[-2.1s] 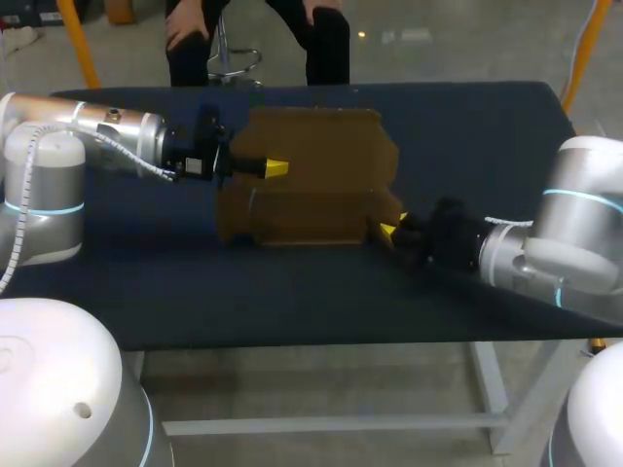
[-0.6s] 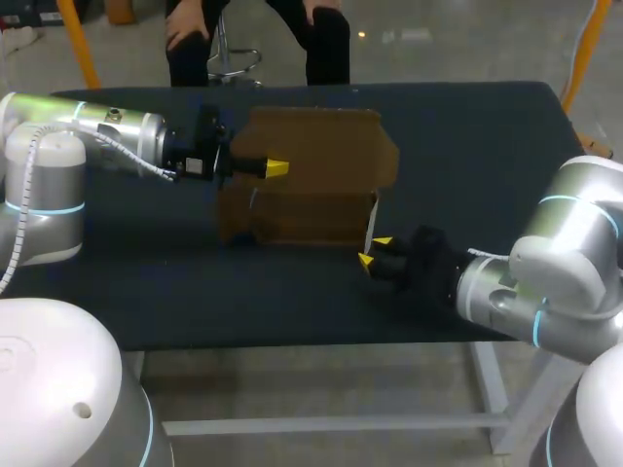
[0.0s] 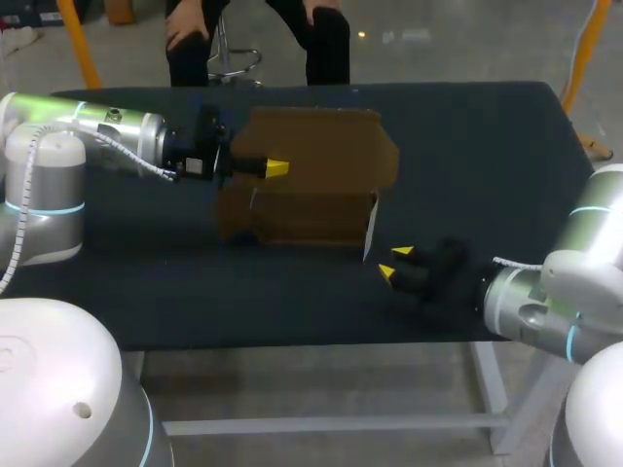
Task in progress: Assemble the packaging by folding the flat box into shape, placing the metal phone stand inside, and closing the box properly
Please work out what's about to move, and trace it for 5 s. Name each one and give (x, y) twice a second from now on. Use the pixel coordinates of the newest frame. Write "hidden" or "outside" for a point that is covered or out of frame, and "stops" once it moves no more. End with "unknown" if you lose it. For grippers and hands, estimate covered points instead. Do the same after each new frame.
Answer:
robot's right gripper: (394, 261) (406, 243) (400, 225) (386, 216) (379, 219) (378, 223) (375, 222) (371, 223) (372, 227) (374, 225) (369, 223)

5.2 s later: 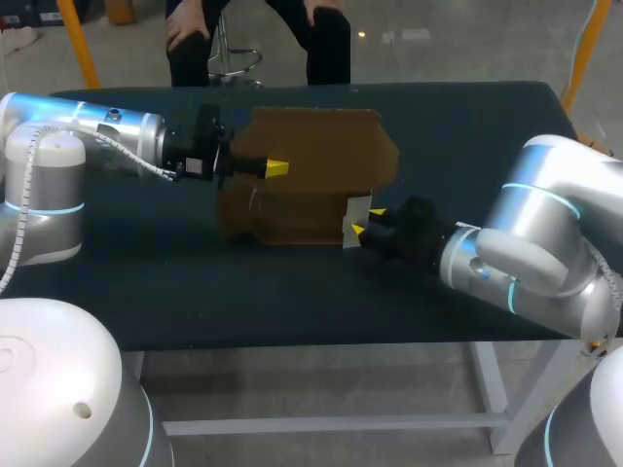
cardboard box: (308, 178) (308, 178) (308, 178) (308, 178) (307, 178) (306, 178) (306, 180) (310, 191) (315, 197) (326, 212) (339, 211)
robot's left gripper: (279, 165) (279, 165) (279, 165) (279, 165) (279, 165) (278, 165) (274, 159) (251, 156) (250, 159) (209, 157) (202, 166)
robot's right gripper: (368, 222) (366, 223) (366, 222) (367, 221) (368, 218) (370, 216) (370, 217) (376, 218) (380, 216) (373, 210) (385, 208)

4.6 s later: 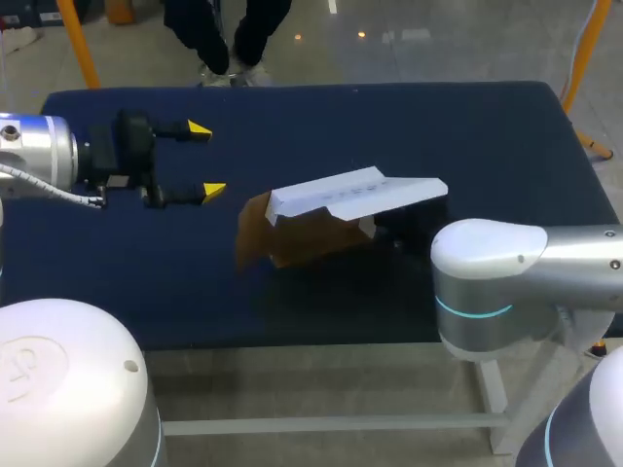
cardboard box: (329, 216) (341, 210) (349, 204) (343, 196) (337, 189) (341, 178) (333, 175) (327, 175) (324, 178) (322, 185) (322, 188)
robot's left gripper: (207, 160) (201, 165) (196, 165) (194, 171) (195, 168) (198, 174) (197, 184) (197, 182) (196, 187) (202, 191) (203, 191)
robot's right gripper: (378, 208) (385, 205) (384, 197) (381, 201) (379, 201) (392, 210) (392, 219) (390, 218) (386, 228) stops

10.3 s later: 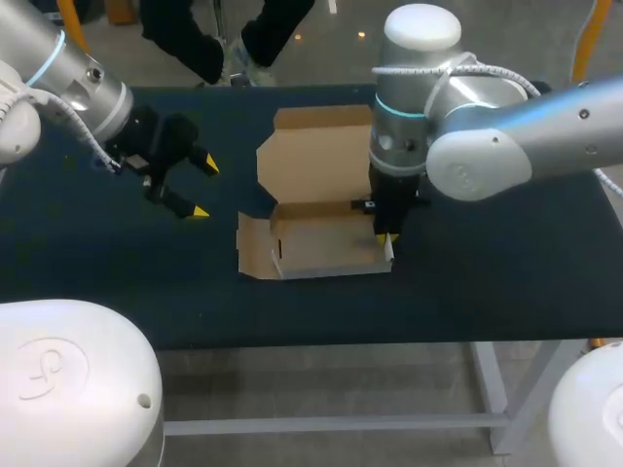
robot's left gripper: (205, 190) (205, 190) (205, 190) (212, 193) (207, 200) (205, 199) (211, 212) (224, 223) (237, 236) (248, 233) (252, 231)

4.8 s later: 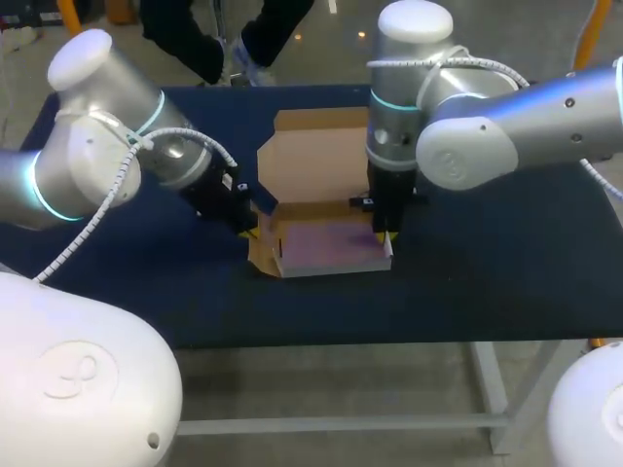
robot's left gripper: (252, 231) (264, 224) (268, 220) (230, 219) (212, 228) (212, 238) (218, 245) (226, 245) (227, 245) (242, 243) (250, 239)

